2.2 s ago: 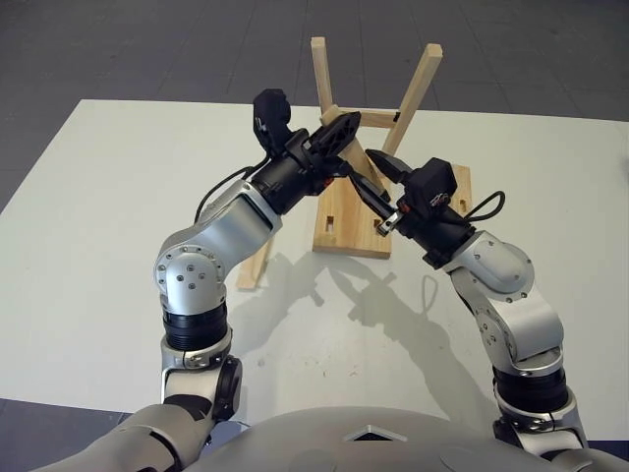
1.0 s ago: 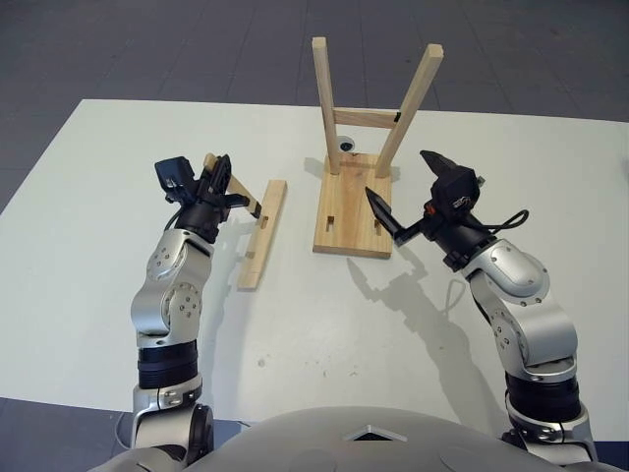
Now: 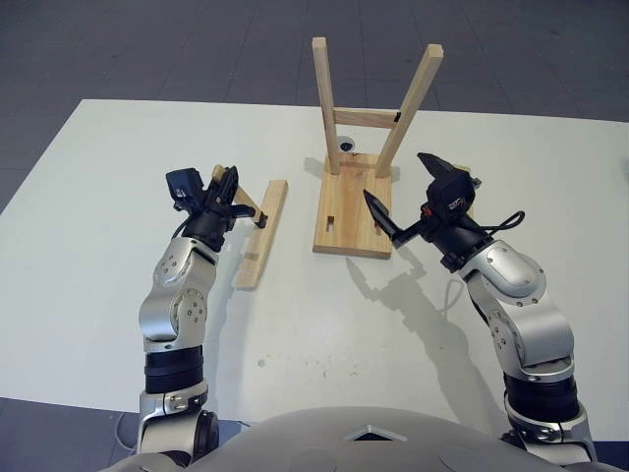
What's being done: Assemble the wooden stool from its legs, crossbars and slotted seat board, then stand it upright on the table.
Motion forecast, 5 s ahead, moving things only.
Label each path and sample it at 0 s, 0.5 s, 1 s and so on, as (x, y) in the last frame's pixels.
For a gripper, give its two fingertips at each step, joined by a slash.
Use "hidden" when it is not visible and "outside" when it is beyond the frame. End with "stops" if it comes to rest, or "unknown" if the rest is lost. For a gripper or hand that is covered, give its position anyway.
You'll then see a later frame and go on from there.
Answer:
short wooden crossbar with black tip: (239, 195) (243, 193) (243, 194) (250, 193) (250, 193) (252, 188) (250, 194) (251, 198) (252, 201) (253, 205) (243, 205)
left gripper: (221, 170)/(236, 166) (225, 167)/(240, 163) (226, 168)/(241, 164) (234, 167)/(248, 163) (234, 168)/(249, 164) (237, 162)/(251, 158) (236, 169)/(251, 165) (239, 173)/(254, 170) (241, 176)/(257, 174) (243, 180)/(259, 178) (229, 182)/(246, 178)

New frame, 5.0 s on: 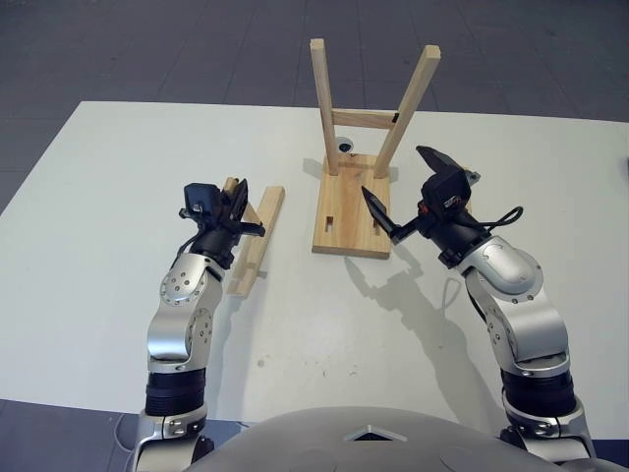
short wooden crossbar with black tip: (243, 205) (242, 202) (243, 202) (243, 202) (241, 202) (254, 205) (263, 208) (253, 203) (251, 202) (299, 228) (311, 234)
slotted wooden leg: (257, 240) (255, 238) (255, 238) (255, 238) (255, 238) (255, 239) (257, 239) (255, 238) (255, 238) (267, 236) (269, 236)
left gripper: (229, 182)/(246, 178) (218, 182)/(246, 178) (208, 145)/(247, 144) (189, 106)/(246, 99) (200, 125)/(255, 121) (187, 70)/(251, 64) (224, 133)/(275, 130) (200, 101)/(256, 96) (212, 98)/(269, 93) (221, 146)/(271, 141) (222, 181)/(273, 180)

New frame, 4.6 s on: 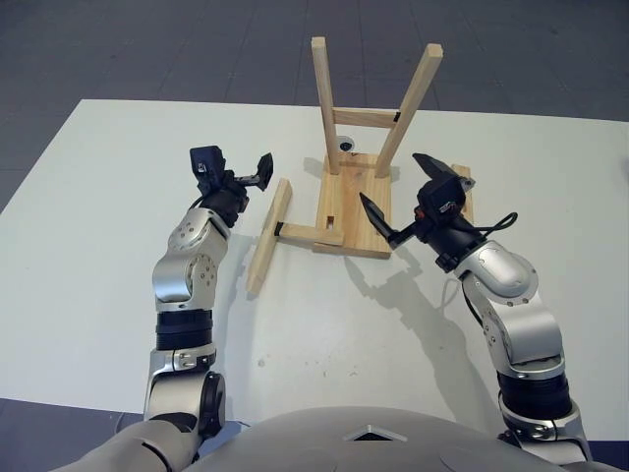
short wooden crossbar with black tip: (311, 234) (311, 234) (311, 234) (299, 226) (296, 212) (233, 197) (248, 198) stops
slotted wooden leg: (269, 236) (269, 236) (269, 236) (258, 234) (268, 236) (253, 234) stops
left gripper: (222, 157)/(270, 152) (222, 187)/(273, 187) (228, 245)/(273, 249) (244, 250)/(268, 250) (254, 257)/(268, 251) (228, 241)/(243, 231) (134, 119)/(191, 109) (183, 117)/(238, 111) (218, 100)/(275, 96) (204, 51)/(271, 47) (221, 111)/(276, 108)

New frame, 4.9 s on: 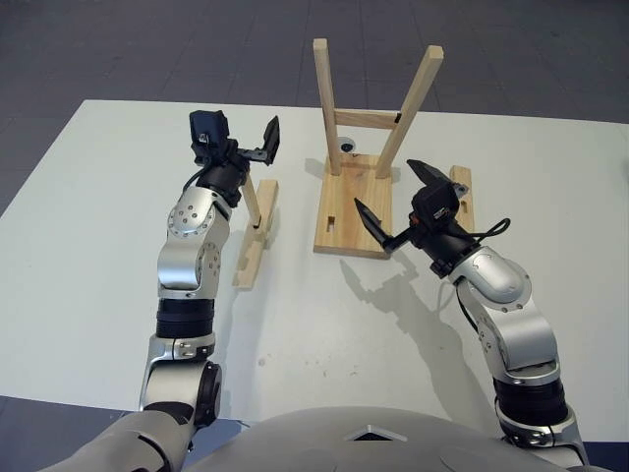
short wooden crossbar with black tip: (250, 199) (245, 198) (242, 197) (237, 194) (257, 197) (247, 195) (249, 195) (267, 34) (370, 78) (354, 99) (362, 105)
slotted wooden leg: (255, 234) (255, 233) (255, 233) (257, 230) (258, 230) (257, 229) (257, 227) (287, 53) (414, 77) (412, 81) (423, 90)
left gripper: (224, 118)/(277, 115) (209, 85)/(269, 82) (205, 101)/(261, 99) (191, 119)/(242, 109) (193, 165)/(254, 171) (221, 231)/(258, 234) (229, 245)/(255, 251) (245, 95)/(283, 114) (336, 118)/(361, 149) (334, 124)/(360, 155) (313, 122)/(345, 153)
right gripper: (354, 198)/(407, 160) (354, 198)/(407, 160) (355, 198)/(408, 160) (354, 199)/(405, 160) (356, 207)/(408, 171) (357, 205)/(410, 169) (357, 205)/(409, 168) (406, 64)/(434, 64) (412, 10)/(434, 28) (444, 2)/(456, 31) (457, 24)/(466, 48)

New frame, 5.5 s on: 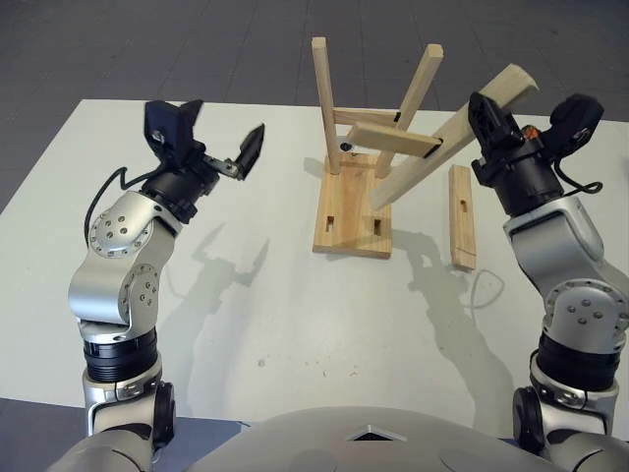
short wooden crossbar with black tip: (393, 140) (392, 167) (393, 173) (387, 169) (383, 167) (381, 162) (382, 143) (381, 145) (379, 152) (376, 159) (374, 188)
slotted wooden leg: (452, 138) (447, 169) (448, 175) (441, 167) (437, 162) (434, 158) (437, 140) (436, 141) (433, 148) (429, 154) (432, 173)
left gripper: (202, 100)/(264, 124) (189, 117)/(251, 126) (199, 130)/(261, 139) (215, 140)/(275, 152) (229, 148)/(287, 161) (237, 154)/(292, 170) (240, 159)/(294, 175) (240, 162)/(295, 177) (240, 163)/(294, 179) stops
right gripper: (474, 92)/(488, 103) (466, 128)/(481, 137) (466, 136)/(481, 144) (455, 125)/(472, 133) (448, 118)/(466, 126) (445, 113)/(463, 120) (451, 92)/(469, 100) (448, 93)/(467, 102) (443, 101)/(462, 109) (438, 109)/(457, 117) (438, 145)/(456, 150)

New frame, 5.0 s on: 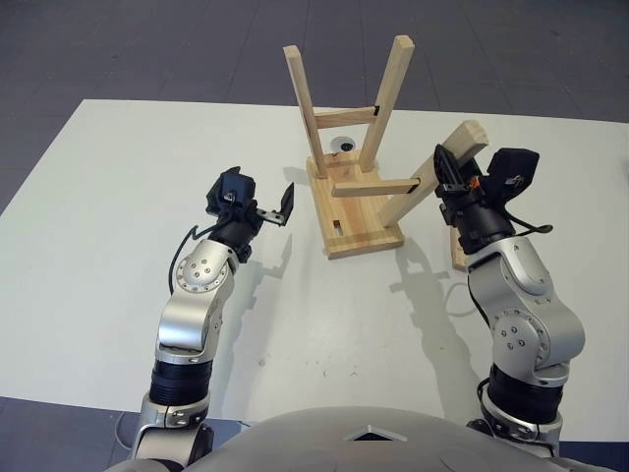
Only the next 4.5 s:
short wooden crossbar with black tip: (374, 188) (369, 187) (368, 186) (369, 184) (364, 183) (352, 180) stops
slotted wooden leg: (432, 173) (426, 171) (426, 171) (426, 168) (421, 170) (411, 176) stops
slotted wooden leg: (462, 216) (462, 216) (462, 216) (462, 216) (462, 216) (462, 216) (462, 216) (462, 216) (470, 174) (494, 15)
left gripper: (239, 166)/(293, 182) (243, 167)/(297, 183) (241, 167)/(295, 183) (239, 169)/(292, 184) (240, 172)/(293, 186) (243, 173)/(295, 188) (186, 150)/(247, 155) (195, 155)/(254, 161) (200, 159)/(258, 165) outside
right gripper: (438, 145)/(456, 150) (428, 144)/(447, 147) (423, 143)/(450, 144) (416, 139)/(454, 137) outside (414, 55)/(459, 69) (459, 186)/(508, 197) (447, 245)/(484, 246) (459, 198)/(490, 196) (472, 29)/(521, 12)

